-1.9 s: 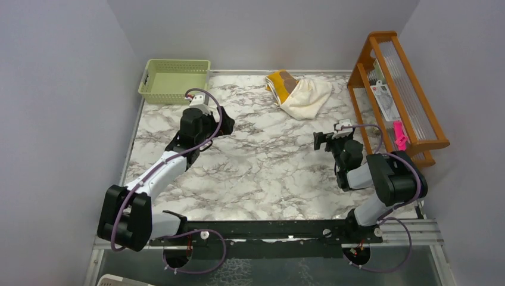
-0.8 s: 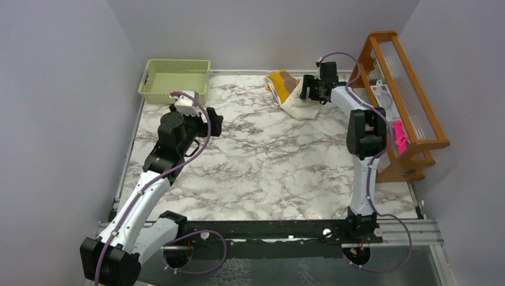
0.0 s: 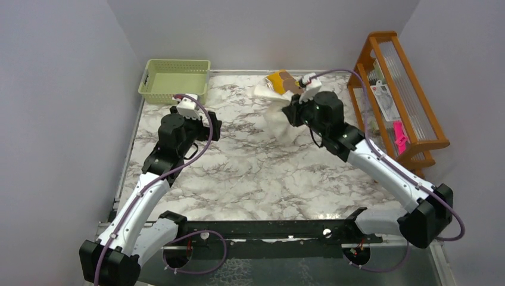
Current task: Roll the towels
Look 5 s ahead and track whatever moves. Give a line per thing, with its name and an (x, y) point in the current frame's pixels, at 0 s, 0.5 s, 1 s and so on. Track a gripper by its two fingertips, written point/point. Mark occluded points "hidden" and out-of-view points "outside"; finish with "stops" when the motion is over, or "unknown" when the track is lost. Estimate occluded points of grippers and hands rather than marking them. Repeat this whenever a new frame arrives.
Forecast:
cream towel: (281, 113) (286, 144) (286, 144) (281, 145) (256, 124) (222, 127) (215, 131) (218, 128) (224, 119) (224, 116) (216, 117)
robot's left gripper: (197, 117)/(221, 121) (208, 126)/(231, 130) (245, 152)/(265, 160) (219, 128)/(242, 131) (203, 120)/(228, 126) (188, 114)/(216, 119) (197, 109)/(220, 116) (213, 109)/(214, 109) (222, 93)/(223, 93) (213, 94)/(214, 94) (204, 97)/(204, 97)
robot's right gripper: (285, 107)/(288, 106) (309, 128)/(320, 129) (302, 139)/(306, 140) (285, 120)/(286, 120) (228, 97)/(229, 96) (215, 89)/(216, 88) (214, 98)/(215, 97) (219, 104)/(220, 103) (266, 108)/(280, 101) (250, 149)/(262, 141) (221, 150)/(222, 149)

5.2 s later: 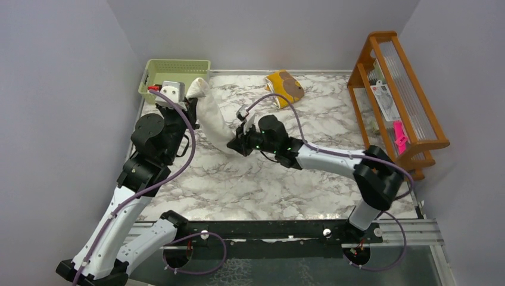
cream towel: (211, 117) (246, 121) (290, 143) (291, 145) (289, 144) (278, 141) (269, 139) (249, 153) (235, 157) stops
robot's left gripper: (194, 97)/(195, 97) (184, 109)/(199, 112) (205, 139)/(219, 141) (258, 163)/(269, 169) (296, 155)/(307, 163) (274, 154)/(274, 155) (229, 127)/(230, 127) (221, 138)/(222, 138) (199, 112)/(214, 115) (179, 128)/(197, 127) (180, 128)/(197, 127)
robot's right gripper: (228, 144)/(229, 143) (279, 110)/(280, 109) (300, 124)/(301, 124) (295, 123)/(296, 123) (295, 125)/(296, 125) (297, 122)/(298, 122) (296, 120)/(297, 120) (291, 126)/(292, 126) (258, 141)/(273, 135) (265, 186)/(276, 175) (270, 195)/(276, 183)

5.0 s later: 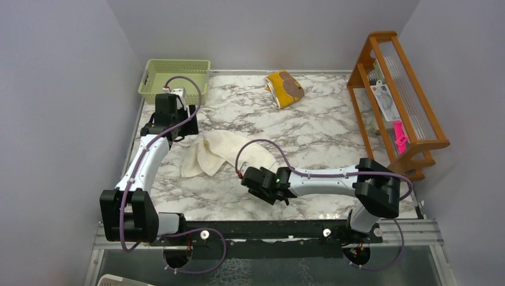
cream towel: (231, 156) (231, 156) (231, 156) (233, 152) (253, 148) (274, 143) (281, 141) (287, 140) (293, 140) (292, 138) (283, 125)
robot's left gripper: (180, 128)/(197, 127) (179, 129)/(196, 127) (178, 130)/(195, 128) (177, 130)/(193, 128) (185, 142)/(199, 141) (197, 148)/(210, 147) (214, 154)/(226, 157) (213, 153)/(225, 157) (218, 157)/(229, 162) (219, 161)/(220, 161) (200, 90)/(201, 90)
robot's right gripper: (270, 194)/(276, 183) (265, 194)/(269, 185) (267, 190)/(268, 189) (271, 131)/(272, 131) (297, 112)/(298, 112) (323, 107)/(324, 107) (331, 107)/(332, 107) (340, 106)/(341, 106) (340, 107)/(340, 108) (340, 106)/(341, 107) (346, 85)/(347, 86)

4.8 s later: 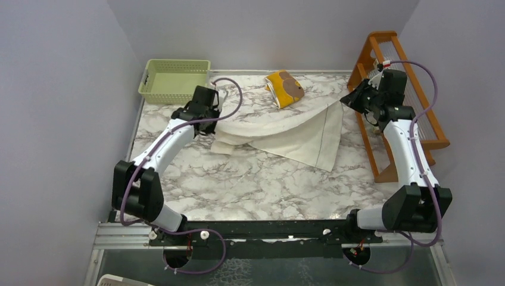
cream towel: (290, 135) (273, 108) (268, 135) (267, 171) (268, 148) (269, 143) (268, 143) (267, 142) (262, 143) stops
robot's left gripper: (210, 128)/(211, 128) (180, 78)/(181, 78) (164, 112)/(165, 112) (193, 144)/(193, 144) (198, 119)/(200, 119) (191, 123)/(211, 124) (215, 145)/(215, 145) (207, 155)/(207, 155) (190, 164)/(191, 163) (184, 118)/(193, 115) (189, 117)/(202, 118)
robot's right gripper: (342, 99)/(343, 100) (354, 70)/(355, 70) (355, 86)/(356, 86) (325, 128)/(326, 129) (324, 106)/(325, 106) (325, 106)/(336, 115) (314, 132)/(324, 139) (312, 139)/(321, 145) (327, 140)/(335, 147) (337, 110)/(347, 117) (332, 105)/(343, 111)

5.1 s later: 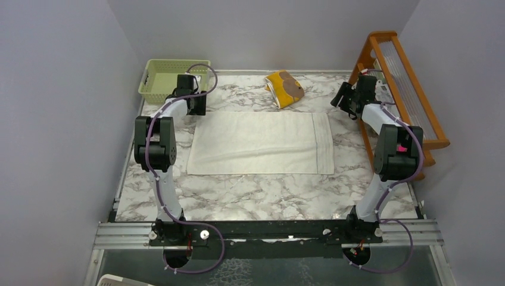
cream towel: (261, 143) (261, 143) (261, 142) (261, 141) (262, 133) (261, 131) (261, 139) (261, 142) stops
robot's left gripper: (189, 111)/(203, 112) (192, 111)/(203, 112) (194, 111)/(200, 111) (198, 111)/(198, 111) (193, 108)/(193, 108) (190, 99)/(190, 99) (190, 122)/(190, 122) (191, 138)/(191, 138) (191, 142)/(191, 142) (182, 152)/(200, 146) (195, 132)/(198, 132)
robot's right gripper: (331, 103)/(343, 108) (324, 108)/(336, 110) (324, 115)/(335, 116) (327, 115)/(328, 115) (329, 101)/(330, 102) (330, 96)/(331, 97) (332, 118)/(333, 119) (335, 128)/(336, 128) (335, 137)/(336, 137) (335, 135)/(350, 145) (317, 126)/(328, 131)

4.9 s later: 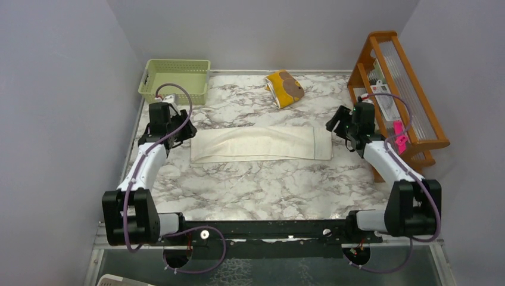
cream towel: (261, 144) (261, 144) (263, 142) (263, 142) (263, 142) (251, 142) (228, 142) (234, 141) (244, 141) (249, 142) (253, 142)
robot's left gripper: (188, 132)/(196, 130) (203, 136)/(204, 136) (199, 139)/(199, 139) (182, 125)/(193, 122) (194, 147)/(202, 144) (198, 148)/(198, 148) (157, 138)/(158, 137) (185, 121)/(186, 121) (233, 125)/(234, 125) (258, 133)/(259, 133) (273, 138)/(273, 138)
robot's right gripper: (327, 124)/(340, 130) (307, 137)/(316, 141) (314, 132)/(324, 137) (310, 131)/(320, 136) (308, 131)/(318, 136) (308, 133)/(318, 138) (310, 128)/(322, 133) (308, 130)/(321, 135) stops

